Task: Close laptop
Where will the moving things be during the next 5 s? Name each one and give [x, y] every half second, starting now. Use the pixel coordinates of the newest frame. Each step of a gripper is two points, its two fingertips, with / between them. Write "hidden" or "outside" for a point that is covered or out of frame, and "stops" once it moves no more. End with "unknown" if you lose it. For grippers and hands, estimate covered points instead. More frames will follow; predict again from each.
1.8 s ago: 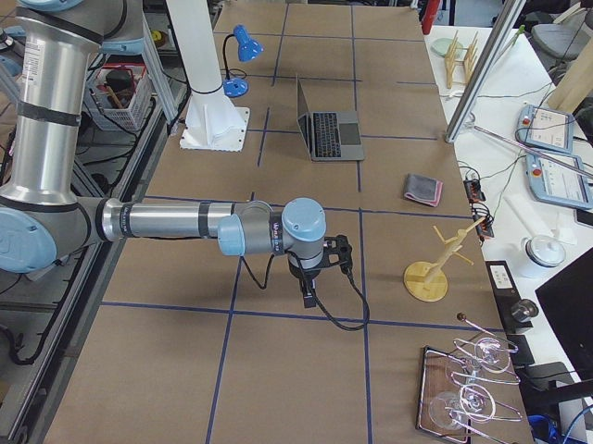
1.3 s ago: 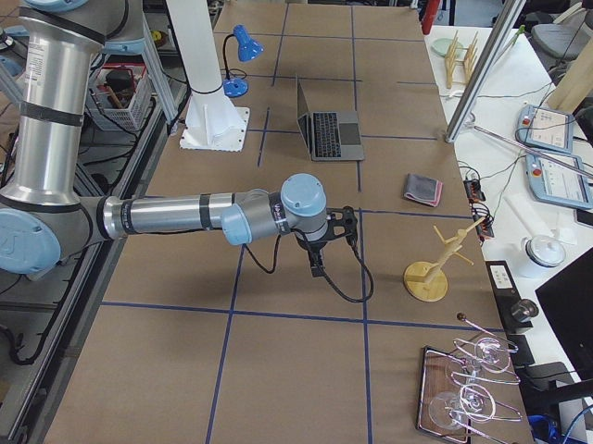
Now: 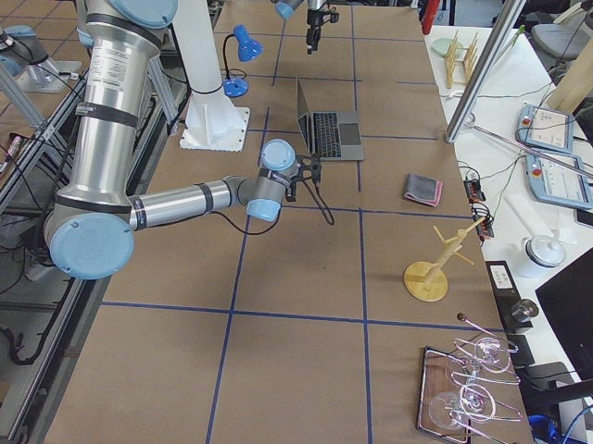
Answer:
left gripper: [291, 202]/[291, 199] [276, 179]/[276, 176] [266, 160]/[266, 157] [268, 148]/[268, 145] [271, 136]/[271, 133] [279, 135]/[279, 132] [287, 134]/[287, 131] [299, 131]/[299, 128] [310, 128]/[310, 125] [322, 128]/[322, 125] [335, 136]/[335, 134]
right gripper: [309, 54]/[311, 52] [292, 67]/[294, 65] [280, 77]/[282, 75] [281, 79]/[283, 77] [282, 80]/[284, 79] [289, 80]/[290, 79] [296, 80]/[296, 79] [304, 79]/[304, 77] [311, 77]/[311, 75] [319, 78]/[319, 76] [328, 86]/[328, 84]

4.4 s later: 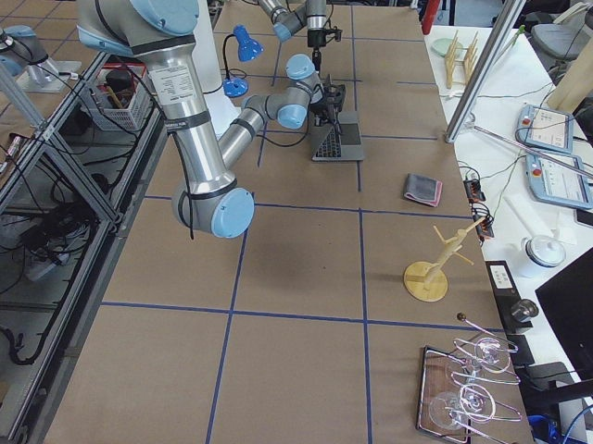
left gripper: [319, 126]/[319, 123] [333, 134]/[333, 131] [338, 145]/[338, 142] [342, 157]/[342, 154] [351, 170]/[351, 167] [360, 182]/[360, 179] [363, 208]/[363, 206] [357, 259]/[357, 256] [352, 305]/[352, 302] [349, 308]/[349, 305] [345, 311]/[345, 308]
right gripper: [317, 76]/[317, 74] [326, 83]/[326, 81] [337, 97]/[337, 95] [347, 105]/[347, 103] [353, 84]/[353, 82] [360, 63]/[360, 61] [364, 50]/[364, 48] outside outside outside outside

